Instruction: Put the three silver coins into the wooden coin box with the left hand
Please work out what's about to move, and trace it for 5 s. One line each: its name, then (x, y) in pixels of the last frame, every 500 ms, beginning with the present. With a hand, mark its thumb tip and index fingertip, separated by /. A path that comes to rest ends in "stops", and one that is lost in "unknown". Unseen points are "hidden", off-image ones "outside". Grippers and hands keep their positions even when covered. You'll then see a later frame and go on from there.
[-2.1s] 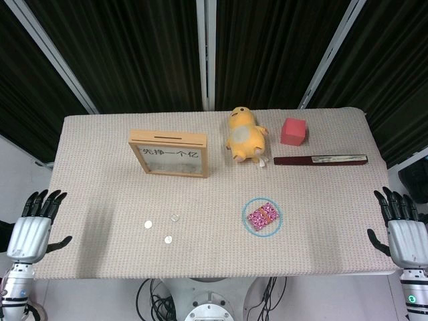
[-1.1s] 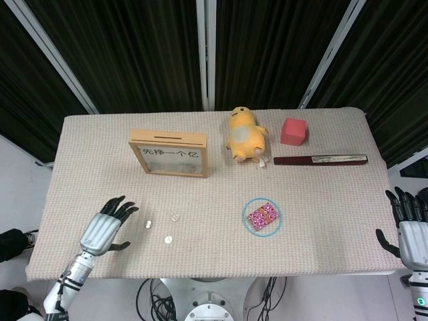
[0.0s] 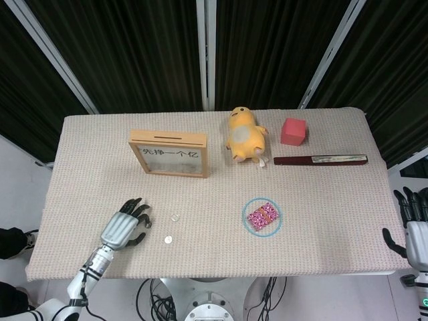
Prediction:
silver coin: (148, 225) (148, 225) (148, 225) (148, 225) (148, 224) (148, 224) (149, 222) (146, 202) (151, 165) (161, 141) (166, 138)
left hand: (144, 234)/(148, 224) (145, 233)/(149, 223) (146, 232)/(150, 223) (147, 230)/(150, 223) (147, 228)/(148, 222) (147, 226)/(147, 221) (148, 224)/(148, 220) (145, 204)/(143, 200) (150, 168)/(149, 163) (161, 143)/(161, 138) (166, 140)/(165, 135)
right hand: (385, 229)/(395, 191) (384, 230)/(393, 192) (383, 230)/(392, 192) (382, 231)/(391, 193) (382, 231)/(390, 194) (382, 231)/(390, 194) (383, 231)/(391, 193) (384, 228)/(394, 190) (388, 226)/(399, 188) (391, 226)/(403, 188) (392, 225)/(404, 187)

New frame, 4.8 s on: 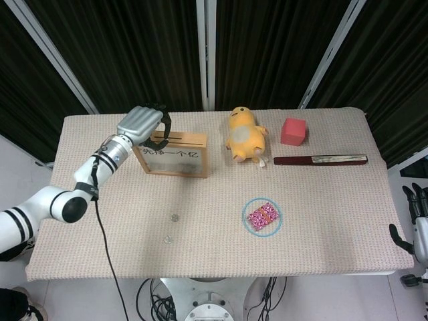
left hand: (166, 141)/(166, 136) (166, 138)/(165, 134) (166, 140)/(165, 135) (167, 141)/(166, 136) (168, 141)/(167, 137) (167, 144)/(171, 132) (168, 144)/(174, 121) (144, 159)/(153, 125) (114, 211)/(123, 175) (131, 242)/(141, 210) (160, 236)/(170, 212)
right hand: (392, 225)/(404, 187) (393, 225)/(405, 187) (393, 225)/(405, 187) (393, 225)/(405, 187) (392, 225)/(404, 187) (392, 225)/(404, 187) (392, 225)/(405, 187) (391, 223)/(404, 184) (384, 224)/(395, 186) (383, 227)/(393, 190) (389, 229)/(399, 191)

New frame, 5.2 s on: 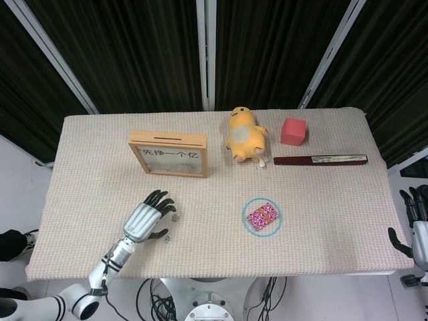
silver coin: (175, 218) (175, 218) (175, 218) (175, 218) (175, 218) (175, 217) (175, 217) (176, 217) (176, 216) (172, 212) (159, 181)
left hand: (167, 231)/(175, 211) (171, 229)/(177, 212) (171, 227)/(177, 215) (172, 224)/(176, 217) (174, 221)/(177, 216) (174, 221)/(181, 210) (175, 221)/(179, 211) (176, 220)/(178, 214) (175, 218)/(176, 214) (170, 213)/(171, 210) (158, 183)/(158, 179)

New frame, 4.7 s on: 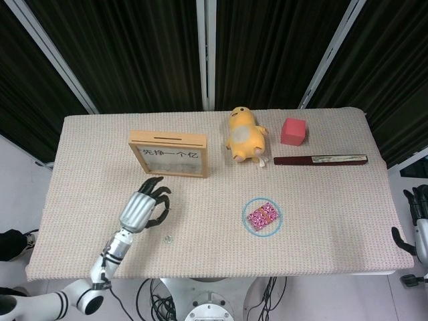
silver coin: (169, 209) (152, 162) (160, 135) (170, 134) (171, 138) (172, 140) (173, 141) hidden hidden hidden hidden
left hand: (167, 211)/(167, 207) (151, 164)/(151, 160) (160, 137)/(159, 133) (170, 136)/(169, 132) (170, 140)/(170, 136) (171, 142)/(170, 138) (172, 143)/(171, 139) (171, 143)/(173, 136) (173, 140)/(174, 124) (180, 166)/(185, 128) (146, 232)/(158, 193)

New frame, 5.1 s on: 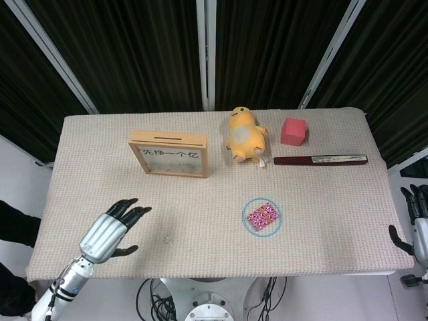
left hand: (137, 247)/(150, 209) (148, 255)/(159, 225) (158, 252)/(166, 229) (165, 248)/(169, 233) (165, 247)/(168, 238) (166, 246)/(169, 239) (167, 245)/(171, 239) (167, 245)/(172, 238) (168, 243)/(173, 236) stops

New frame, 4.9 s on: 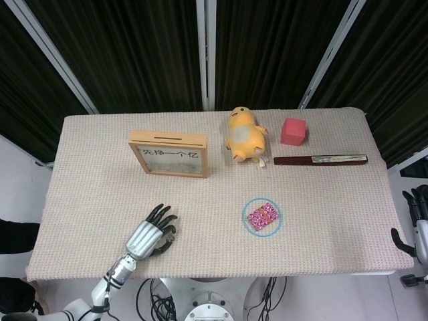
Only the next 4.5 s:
silver coin: (171, 238) (172, 239) (172, 237) (170, 227) (159, 177) (164, 142) (169, 137) (169, 138) hidden hidden
left hand: (171, 242)/(174, 233) (171, 241)/(173, 236) (171, 239)/(172, 235) (169, 229)/(170, 225) (158, 178)/(158, 174) (164, 144)/(163, 140) (169, 139)/(169, 135) (169, 140)/(169, 136) (170, 140)/(172, 134) (171, 147)/(170, 125)

